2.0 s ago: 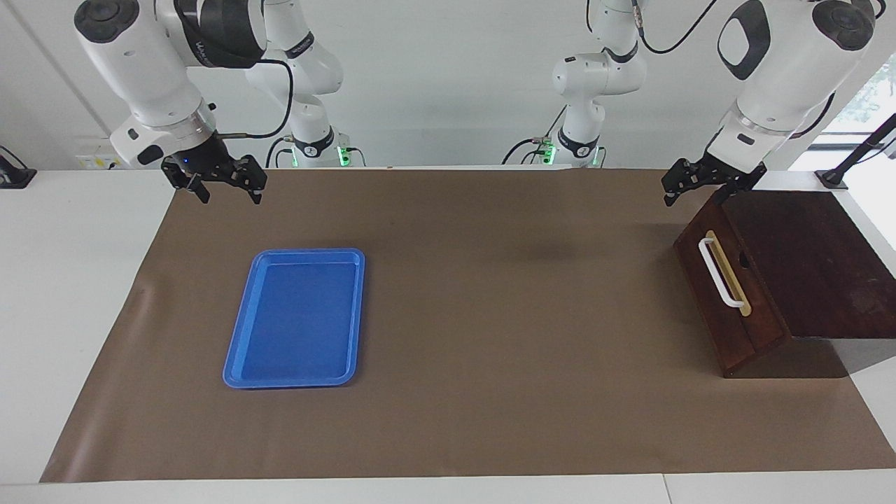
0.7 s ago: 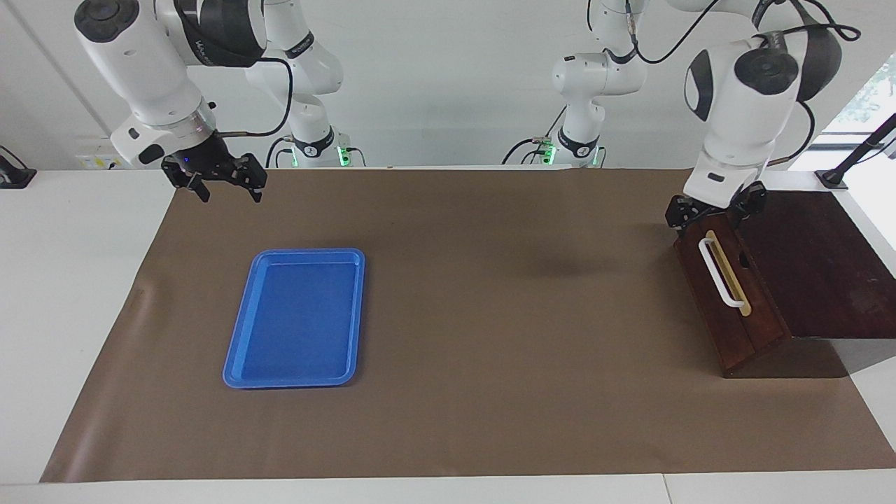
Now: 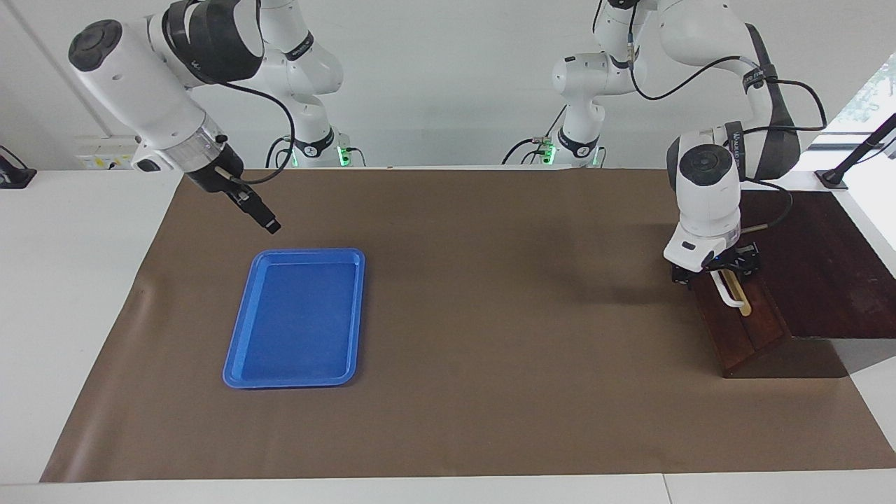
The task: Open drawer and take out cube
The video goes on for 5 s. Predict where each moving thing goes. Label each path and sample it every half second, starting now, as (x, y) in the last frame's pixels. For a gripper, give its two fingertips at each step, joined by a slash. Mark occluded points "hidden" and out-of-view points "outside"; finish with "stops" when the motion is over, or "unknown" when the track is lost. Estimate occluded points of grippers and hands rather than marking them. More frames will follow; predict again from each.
yellow cube: hidden hidden (730, 274) (708, 275) (694, 277) (694, 277) (694, 277) (694, 277) (694, 277) (691, 272) (669, 264)
wooden drawer with white handle: (777, 279) (774, 279) (744, 280) (720, 281) (708, 283) stops
robot's left gripper: (694, 287)/(741, 279) (680, 298)/(726, 292) (640, 308)/(683, 297) (605, 309)/(647, 299) (607, 313)/(649, 300) (650, 306)/(688, 285) (726, 303)/(752, 276) (702, 299)/(727, 275) (696, 297)/(715, 279) (704, 289)/(718, 275) (683, 285)/(695, 267)
robot's right gripper: (251, 206)/(275, 229) (336, 232)/(339, 269) (380, 249)/(383, 289) (400, 253)/(406, 291) (395, 254)/(401, 292) (394, 254)/(400, 292) (392, 254)/(398, 293) (393, 254)/(399, 293) (399, 259)/(407, 295) (439, 271)/(440, 310) (451, 277)/(453, 317)

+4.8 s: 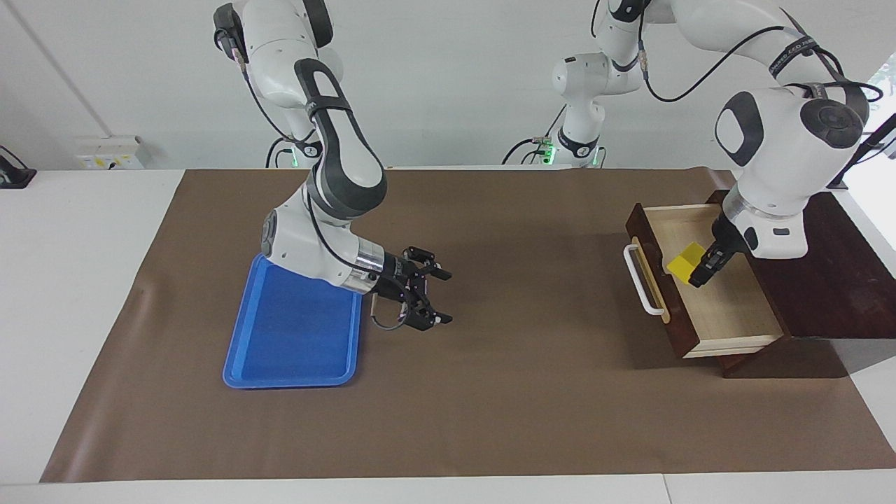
yellow cube: (687, 263) (628, 266) (585, 270) (562, 274) (539, 278) (513, 281) stops
robot's left gripper: (698, 282)/(711, 266) (643, 286)/(651, 265) (601, 286)/(600, 264) (574, 289)/(567, 267) (536, 294)/(530, 273) stops
robot's right gripper: (449, 279)/(449, 319) (454, 271)/(458, 309) (462, 263)/(470, 299) (464, 262)/(473, 299) (465, 261)/(474, 298) (473, 260)/(482, 296) (478, 267)/(486, 301) (496, 270)/(504, 305) (502, 271)/(510, 304) (507, 271)/(514, 301) (510, 274)/(515, 296)

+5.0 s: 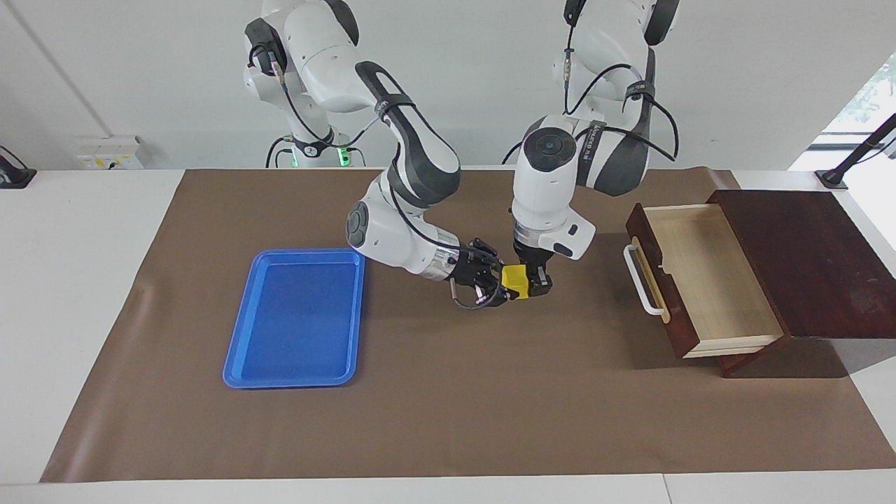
yellow cube: (514, 281) (514, 284) (514, 288) (479, 304) (403, 320) (322, 324) (306, 313) stops
wooden drawer with white handle: (708, 283) (708, 283) (708, 283) (708, 283) (716, 283) (746, 282) (777, 280) stops
robot's left gripper: (534, 294)/(527, 273) (536, 294)/(528, 273) (547, 298)/(532, 264) (604, 306)/(585, 269) (673, 314)/(654, 275) (717, 313)/(699, 275) (760, 314)/(741, 277) (747, 310)/(737, 273) (727, 262)/(746, 234) (695, 223)/(733, 210) (675, 202)/(717, 196)
robot's right gripper: (510, 275)/(515, 296) (512, 275)/(516, 296) (511, 279)/(514, 302) (500, 289)/(501, 312) (397, 316)/(395, 341) (316, 315)/(311, 337) (307, 304)/(302, 326) (306, 301)/(301, 322) (300, 288)/(293, 323) (293, 252)/(300, 282) (257, 211)/(285, 232)

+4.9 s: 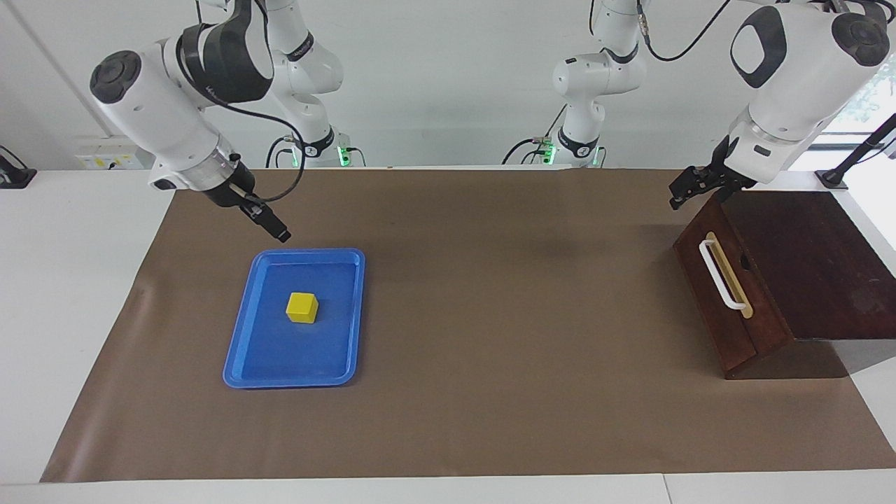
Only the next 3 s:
robot's right gripper: (261, 216)/(285, 239) (237, 194)/(282, 199) (217, 192)/(265, 193) (215, 197)/(264, 196) stops

